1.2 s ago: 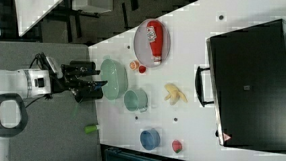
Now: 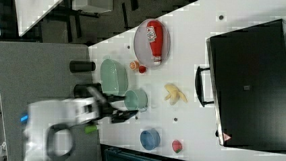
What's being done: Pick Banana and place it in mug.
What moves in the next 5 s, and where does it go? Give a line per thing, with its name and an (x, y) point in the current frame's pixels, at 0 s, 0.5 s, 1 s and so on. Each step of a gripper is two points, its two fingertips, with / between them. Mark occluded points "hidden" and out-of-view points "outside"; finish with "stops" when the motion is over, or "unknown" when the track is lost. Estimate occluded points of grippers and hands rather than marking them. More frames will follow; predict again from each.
peeled yellow toy banana: (175, 94) (175, 94) (175, 94) (164, 94) (141, 95) (117, 95) (103, 101) (104, 115) (109, 106) (125, 103) (135, 101)
black robot gripper: (139, 111)/(127, 97) (157, 106)/(149, 97) (176, 101)/(170, 97) (176, 99)/(171, 98) (152, 100)/(146, 100) (128, 101)/(121, 101) (112, 106)/(106, 107) (111, 120)/(105, 119) (115, 112)/(109, 110) (125, 110)/(117, 104) (125, 106)/(116, 97)

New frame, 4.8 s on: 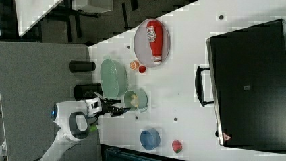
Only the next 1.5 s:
black robot gripper: (130, 109)/(122, 101) (116, 103)/(108, 92) (109, 102)/(102, 87) (108, 105)/(100, 84)

